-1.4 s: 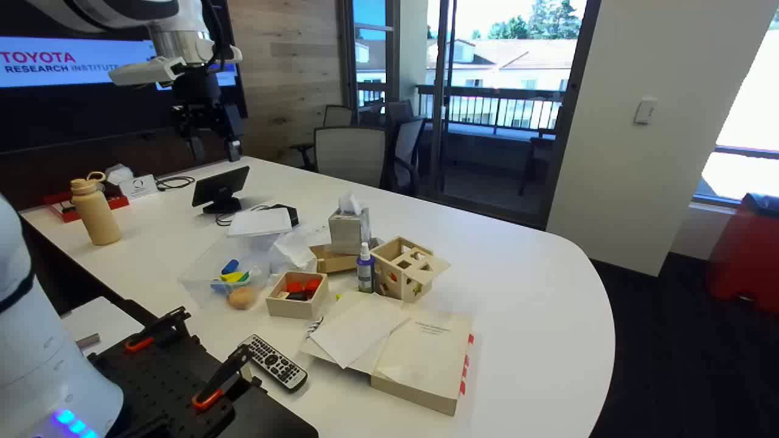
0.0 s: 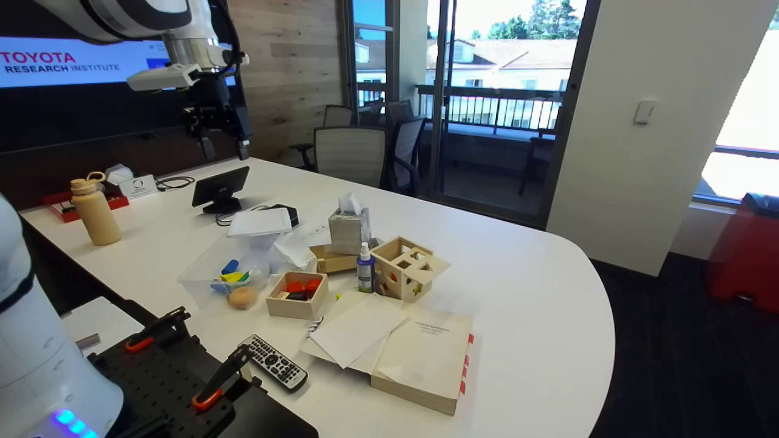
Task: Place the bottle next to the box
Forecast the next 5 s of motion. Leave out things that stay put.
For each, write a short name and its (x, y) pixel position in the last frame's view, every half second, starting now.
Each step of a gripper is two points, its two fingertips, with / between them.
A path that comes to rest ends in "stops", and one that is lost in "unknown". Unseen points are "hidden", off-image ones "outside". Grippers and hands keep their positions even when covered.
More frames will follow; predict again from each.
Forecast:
gripper: (245, 158)/(213, 158) (292, 163)/(265, 162) (341, 184)/(319, 181) (356, 213)/(335, 206) (360, 232)/(342, 222) (364, 247)/(348, 234) (369, 252)/(354, 238) (372, 258)/(358, 244) (372, 261)/(360, 249) stops

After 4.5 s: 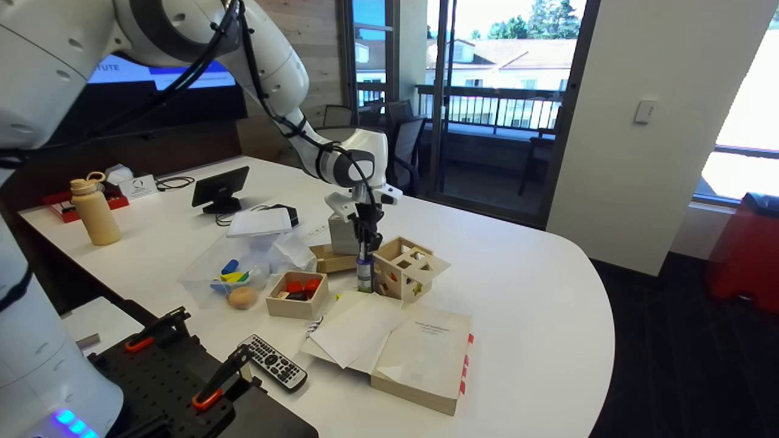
small blue spray bottle: (365, 270) (362, 269) (358, 259) (339, 247) (297, 253) (277, 265) (274, 276) (273, 286) (282, 294) (290, 300) (292, 303)
gripper: (369, 260)/(364, 255) (367, 259)/(363, 254) (360, 242)/(356, 238) (344, 224)/(340, 221) (301, 229)/(297, 226) (266, 244)/(263, 239) (270, 255)/(267, 250) (274, 265)/(271, 261) (284, 276)/(282, 271) (293, 281)/(291, 276) (294, 285)/(291, 279)

